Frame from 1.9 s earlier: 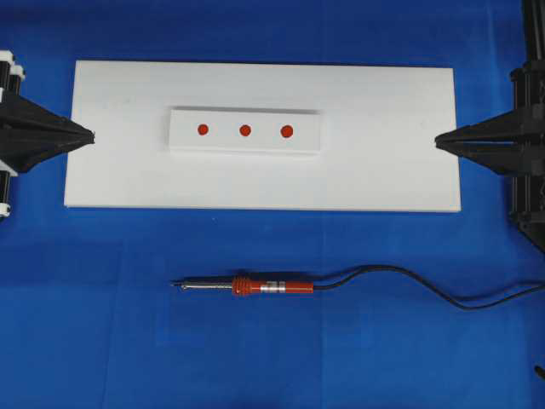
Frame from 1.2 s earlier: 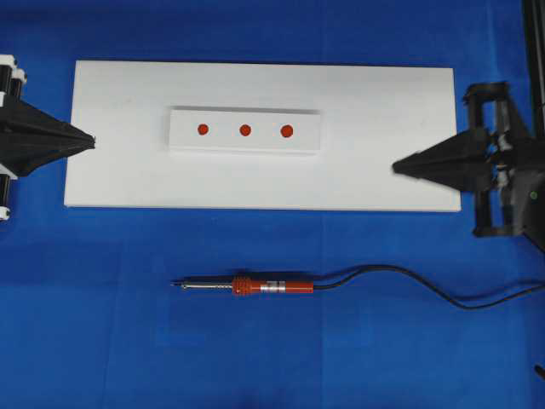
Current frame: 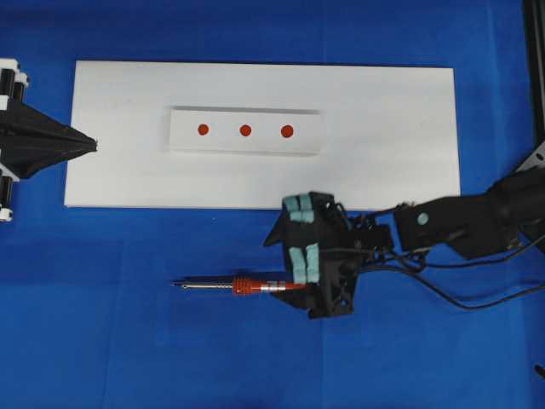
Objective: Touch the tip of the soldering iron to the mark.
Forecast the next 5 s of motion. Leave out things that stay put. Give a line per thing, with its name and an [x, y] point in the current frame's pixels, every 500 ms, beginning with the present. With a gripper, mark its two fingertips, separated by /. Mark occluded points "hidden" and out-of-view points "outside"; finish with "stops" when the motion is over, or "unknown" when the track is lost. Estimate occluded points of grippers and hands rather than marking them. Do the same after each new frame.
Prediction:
red-handled soldering iron: [247, 286] [247, 286] [247, 284] [249, 288] [266, 281] [270, 274] [269, 188] [269, 131] [272, 105] [279, 108] [285, 111]
robot's right gripper: [274, 300]/[273, 247] [258, 314]/[260, 265] [259, 294]/[260, 288] [260, 297]/[260, 290] [278, 292]/[278, 284] [284, 285]/[284, 276] [280, 193]/[280, 185] [282, 122]/[283, 114] [279, 112]/[280, 103] [304, 119]/[305, 111] [305, 119]/[306, 111]

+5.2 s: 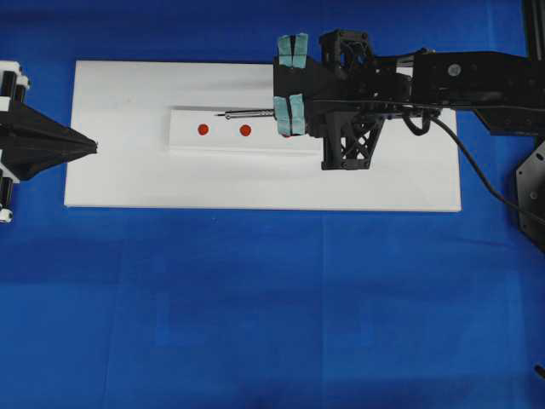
red-handled soldering iron: [288, 112] [271, 123] [261, 125] [261, 126] [261, 126] [261, 126] [265, 123] [286, 99] [295, 90] [319, 94] [331, 101]
robot's right gripper: [305, 119]/[306, 111] [291, 127]/[292, 120] [286, 130]/[286, 123] [286, 132]/[287, 125] [286, 132]/[287, 125] [286, 132]/[287, 125] [288, 132]/[289, 125] [301, 107]/[302, 99] [308, 97]/[309, 89] [340, 103]/[341, 95] [349, 106]/[350, 97]

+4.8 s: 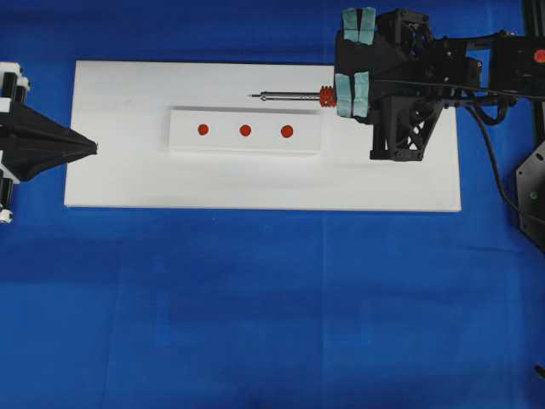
red-handled soldering iron: [333, 97] [328, 107] [310, 122] [302, 129] [302, 129] [302, 129] [305, 123] [308, 116] [319, 91] [362, 96] [367, 107]
robot's right gripper: [349, 105]/[350, 97] [343, 115]/[345, 107] [329, 136]/[330, 128] [327, 135]/[328, 128] [328, 135]/[328, 128] [327, 135]/[328, 128] [325, 135]/[326, 128] [329, 123]/[330, 116] [333, 95]/[335, 87] [372, 105]/[373, 97] [395, 110]/[396, 102]

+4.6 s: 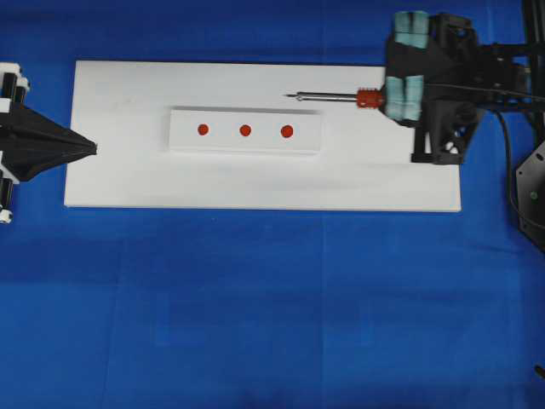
red-handled soldering iron: [373, 99] [365, 109] [357, 119] [349, 129] [349, 128] [348, 128] [348, 128] [349, 125] [355, 119] [363, 132] [371, 145]
robot's right gripper: [384, 108]/[386, 100] [393, 113]/[394, 106] [382, 132]/[383, 125] [372, 136]/[373, 129] [372, 136]/[373, 129] [373, 136]/[373, 129] [372, 135]/[373, 128] [372, 135]/[373, 128] [374, 118]/[376, 110] [383, 100]/[384, 92] [385, 152]/[386, 144]

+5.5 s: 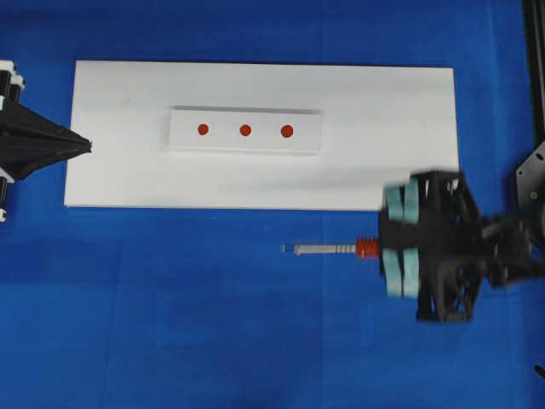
red-handled soldering iron: [373, 248] [353, 265] [314, 273] [274, 281] [243, 287] stops
robot's right gripper: [388, 250]/[389, 242] [370, 267]/[370, 259] [295, 265]/[295, 257] [257, 266]/[257, 258] [259, 296]/[260, 288] [254, 301]/[254, 294] [254, 293]/[254, 285] [253, 321]/[258, 266] [264, 296]/[273, 242] [278, 282]/[287, 222] [262, 189]/[277, 133]

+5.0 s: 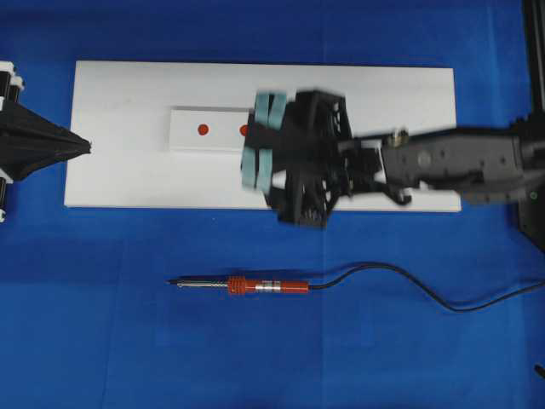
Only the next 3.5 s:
robot's right gripper: [262, 190]/[277, 133] [298, 157]/[316, 97] [416, 138]/[433, 75] [469, 142]/[484, 84] [469, 147]/[482, 92] [469, 148]/[482, 93] [467, 152]/[479, 97] [463, 163]/[473, 108]

